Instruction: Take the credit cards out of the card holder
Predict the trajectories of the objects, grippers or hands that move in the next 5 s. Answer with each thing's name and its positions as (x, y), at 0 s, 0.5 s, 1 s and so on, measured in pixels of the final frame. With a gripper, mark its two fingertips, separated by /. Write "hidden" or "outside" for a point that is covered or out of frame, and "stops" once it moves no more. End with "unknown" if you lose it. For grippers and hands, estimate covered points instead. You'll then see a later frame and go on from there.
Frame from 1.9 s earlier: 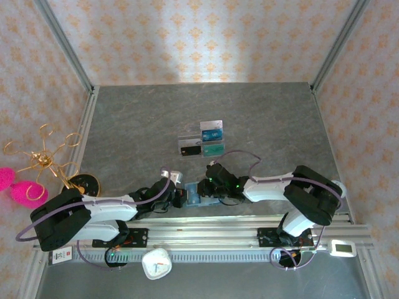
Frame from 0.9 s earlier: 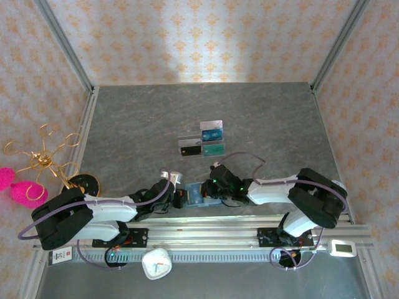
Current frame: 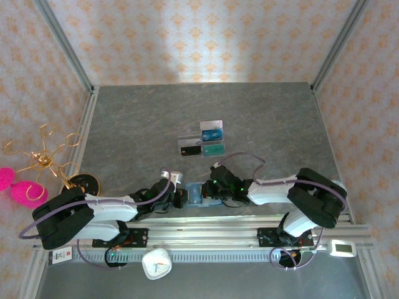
blue credit card: (195, 194) (199, 194) (199, 194) (204, 193) (211, 174) (207, 144) (200, 137) (206, 134) (213, 132) (219, 129) (217, 129)
robot's left gripper: (188, 193)/(188, 193) (191, 186)/(191, 186) (194, 192)/(194, 192) (194, 192)/(194, 192) (195, 170)/(198, 171) (191, 148)/(194, 150) (191, 147)/(192, 148) (190, 147)/(190, 147) (207, 121)/(207, 121) (214, 129)/(214, 129) (213, 129)/(213, 129)
robot's right gripper: (202, 190)/(202, 190) (206, 190)/(206, 190) (205, 190)/(208, 191) (210, 190)/(210, 190) (216, 172)/(216, 172) (215, 143)/(215, 143) (208, 136)/(208, 136) (203, 144)/(204, 144) (239, 145)/(241, 146) (249, 142)/(250, 143) (254, 137)/(255, 137)

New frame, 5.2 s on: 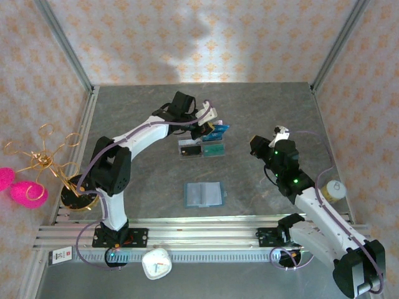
robot's left gripper: (213, 129)/(213, 129) (212, 130)/(212, 130) (212, 128)/(212, 128) (211, 127)/(212, 129) (209, 121)/(211, 125) (195, 136)/(199, 138) (177, 148)/(180, 149) (174, 158)/(177, 158) (187, 185)/(187, 185) (205, 191)/(205, 191) (203, 183)/(203, 183)
robot's right gripper: (254, 137)/(255, 137) (254, 136)/(255, 137) (253, 136)/(254, 137) (253, 136)/(254, 137) (243, 139)/(248, 140) (205, 177)/(212, 175) (191, 195)/(198, 190) (196, 191)/(196, 191) (198, 190)/(198, 190) (205, 182)/(211, 181) (212, 184)/(217, 184)

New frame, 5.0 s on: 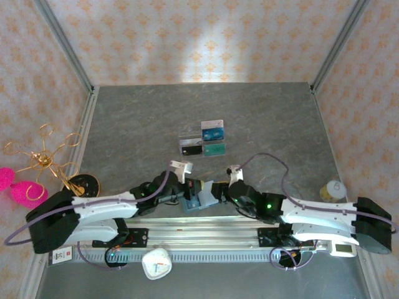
blue credit card: (192, 197) (192, 197) (193, 197) (195, 196) (196, 195) (198, 195) (199, 195) (201, 194) (214, 188) (211, 153) (204, 141)
robot's left gripper: (203, 183)/(203, 183) (184, 194)/(184, 194) (184, 194)/(184, 194) (185, 192)/(185, 192) (185, 192)/(185, 192) (186, 190)/(186, 190) (193, 192)/(193, 192) (194, 192)/(194, 192) (193, 189)/(193, 189) (195, 156)/(198, 157) (189, 150)/(191, 151)
robot's right gripper: (213, 184)/(217, 184) (193, 193)/(197, 192) (196, 193)/(199, 192) (198, 192)/(200, 192) (199, 192)/(199, 192) (206, 191)/(206, 191) (206, 192)/(206, 192) (204, 191)/(206, 191) (218, 185)/(218, 185) (216, 152)/(216, 152) (211, 139)/(211, 139)

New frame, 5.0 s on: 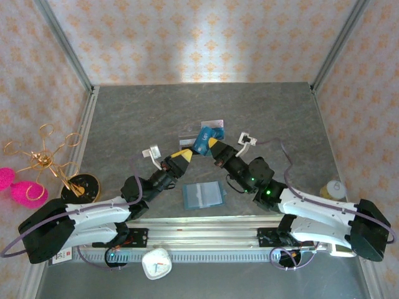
blue credit card: (204, 141) (194, 140) (202, 135) (210, 131) (211, 133) (213, 132) (215, 131) (216, 131) (214, 133) stops
robot's left gripper: (189, 150)/(191, 151) (188, 148)/(188, 150) (183, 144)/(183, 144) (206, 129)/(206, 129) (210, 131)/(210, 131) (211, 129)/(211, 129) (212, 128)/(212, 128) (213, 128)/(213, 128) (211, 130)/(212, 131) (205, 123)/(207, 126) (195, 115)/(210, 131)
robot's right gripper: (211, 139)/(211, 139) (202, 139)/(202, 139) (198, 147)/(199, 147) (236, 149)/(238, 149) (250, 144)/(252, 145) (257, 140)/(258, 141) (256, 140)/(257, 140) (256, 140)/(257, 140) (254, 140)/(255, 140) (249, 139)/(254, 141) (235, 148)/(247, 151)

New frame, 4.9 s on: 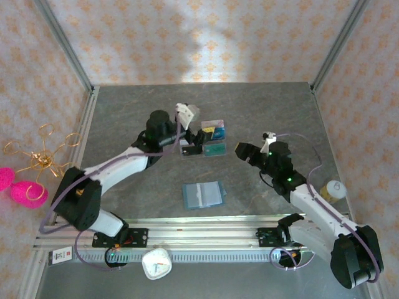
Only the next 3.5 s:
robot's left gripper: (199, 111)/(213, 127) (147, 130)/(167, 133) (111, 137)/(134, 131) (112, 140)/(134, 136) (106, 142)/(128, 135) stops
robot's right gripper: (238, 145)/(249, 149) (235, 150)/(250, 155) (251, 140)/(268, 151) (264, 131)/(281, 145) (275, 128)/(295, 140) (279, 140)/(300, 150) (277, 136)/(297, 144) (276, 136)/(297, 143)

